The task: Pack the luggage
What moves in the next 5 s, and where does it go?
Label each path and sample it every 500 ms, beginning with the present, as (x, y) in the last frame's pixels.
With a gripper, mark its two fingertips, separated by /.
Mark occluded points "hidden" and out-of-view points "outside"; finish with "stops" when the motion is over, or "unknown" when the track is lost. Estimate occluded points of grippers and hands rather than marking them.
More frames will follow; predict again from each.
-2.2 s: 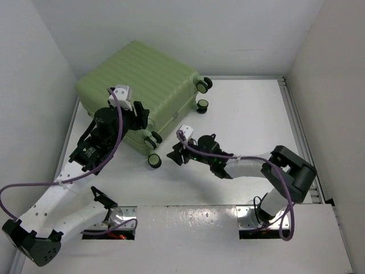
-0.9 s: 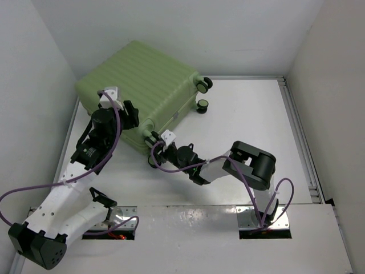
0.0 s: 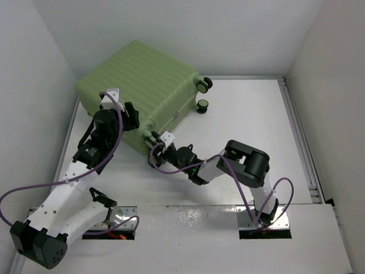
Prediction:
robot's left gripper: (124, 111)/(138, 111) (126, 113)/(140, 114) (132, 116)/(145, 130) (148, 120)/(147, 141) (161, 130)/(152, 148) (160, 137)/(154, 146) (160, 137)/(153, 146) (160, 137)/(153, 146) (159, 137)/(153, 146) (158, 137)/(152, 146) (153, 139)/(146, 147)
robot's right gripper: (149, 148)/(152, 144) (150, 146)/(150, 146) (153, 147)/(153, 147) (154, 146)/(154, 146) (154, 145)/(154, 145) (156, 144)/(156, 143) (160, 141)/(161, 141) (172, 130)/(172, 130) (183, 117)/(184, 117) (188, 111)/(188, 111) (186, 113)/(186, 113)

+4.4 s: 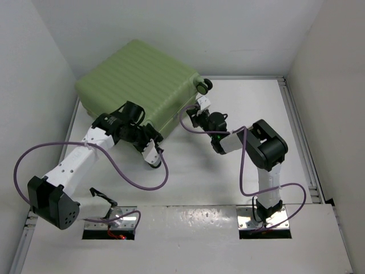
green hard-shell suitcase: (140, 95) (139, 95) (139, 95) (139, 95) (139, 95) (138, 95) (137, 94) (135, 93) (133, 92) (131, 91) (130, 91)
robot's left gripper: (159, 137)/(152, 146) (153, 138)/(146, 147) (152, 139)/(146, 148) (152, 139)/(146, 148) (152, 139)/(146, 148) (150, 139)/(144, 148) (145, 139)/(139, 148) (138, 136)/(132, 146) (130, 133)/(125, 145) (127, 133)/(122, 145) (124, 131)/(120, 144)
robot's right gripper: (188, 110)/(188, 110) (186, 113)/(186, 113) (183, 113)/(183, 112) (181, 112)/(183, 111) (181, 112)/(181, 112) (182, 112)/(182, 112) (184, 113)/(185, 113) (187, 112)/(187, 112) (191, 108)/(191, 108) (195, 103)/(195, 103) (191, 94)/(191, 94)

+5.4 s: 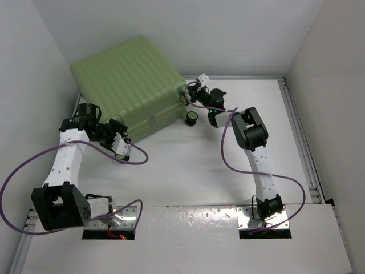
robot's left gripper: (124, 131)/(120, 143) (123, 130)/(120, 143) (123, 129)/(120, 142) (114, 127)/(112, 148) (118, 105)/(124, 129) (160, 104)/(173, 111) (172, 102)/(189, 95) (168, 99)/(187, 91) (172, 106)/(190, 100) (175, 105)/(186, 100) (176, 106)/(189, 104)
robot's right gripper: (186, 87)/(186, 87) (179, 79)/(179, 79) (189, 79)/(195, 74) (210, 80)/(222, 75) (213, 108)/(228, 101) (228, 113)/(246, 110) (233, 118)/(251, 115) (234, 118)/(252, 115) stops

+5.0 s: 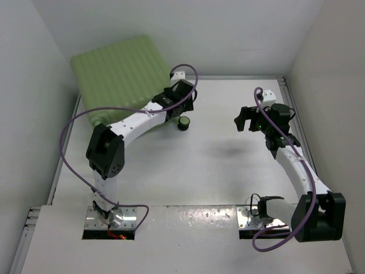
green hard-shell suitcase: (125, 91) (141, 100) (155, 108) (150, 110) (150, 110) (150, 110) (151, 110) (156, 109) (167, 107) (171, 106) (171, 106)
robot's left gripper: (176, 106)/(189, 105) (179, 130)/(191, 136) (159, 153)/(166, 166) (136, 150)/(141, 162) (114, 115)/(137, 130) (83, 128)/(110, 124) (83, 138)/(104, 129) (98, 132)/(115, 122) (111, 113)/(126, 106) (103, 98)/(121, 96) (83, 106)/(98, 120)
robot's right gripper: (235, 119)/(254, 116) (236, 120)/(255, 116) (234, 122)/(252, 116) (237, 107)/(255, 104) (229, 65)/(246, 64) (200, 82)/(214, 78) (196, 87)/(209, 81) (204, 103)/(213, 98) (214, 112)/(224, 109) (243, 92)/(259, 90) (220, 133)/(233, 126)

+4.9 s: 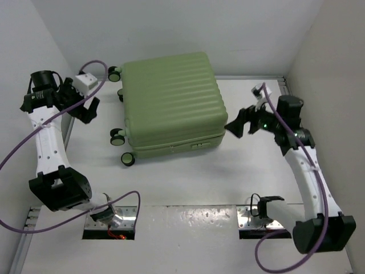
green hard-shell suitcase: (171, 106) (171, 106) (171, 106) (171, 106) (172, 105) (176, 99) (176, 95) stops
robot's left gripper: (80, 101)/(97, 114) (98, 120)/(106, 139) (116, 128)/(120, 149) (123, 133)/(125, 146) (127, 136)/(129, 146) (140, 135)/(143, 143) (149, 132)/(153, 139) stops
robot's right gripper: (226, 125)/(240, 116) (191, 163)/(206, 150) (180, 167)/(195, 155) (178, 155)/(189, 151) (178, 148)/(191, 145) (204, 132)/(214, 132) (201, 134)/(213, 131) (196, 144)/(207, 139) (191, 134)/(202, 129) (193, 130)/(195, 129) (195, 129)/(196, 129)

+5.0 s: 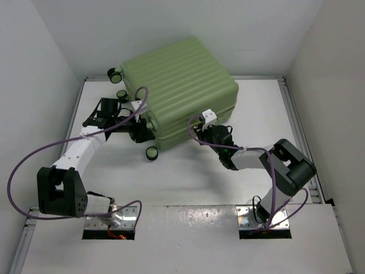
green hard-shell suitcase: (177, 94) (173, 95) (161, 96) (155, 91) (152, 88) stops
robot's left gripper: (151, 130)/(154, 137) (137, 128)/(140, 136) (111, 123)/(116, 131) (111, 124)/(117, 131) (111, 120)/(117, 126) (106, 123)/(115, 128) (107, 124)/(115, 130) (96, 119)/(113, 123) (74, 90)/(97, 93) (81, 104)/(100, 103) (80, 106)/(100, 104)
robot's right gripper: (195, 129)/(196, 129) (204, 126)/(204, 126) (214, 123)/(214, 123) (215, 111)/(215, 111) (208, 97)/(208, 96) (201, 80)/(201, 80) (198, 73)/(198, 73) (218, 85)/(231, 84) (213, 91)/(225, 92) (217, 85)/(228, 91) (198, 85)/(209, 89)

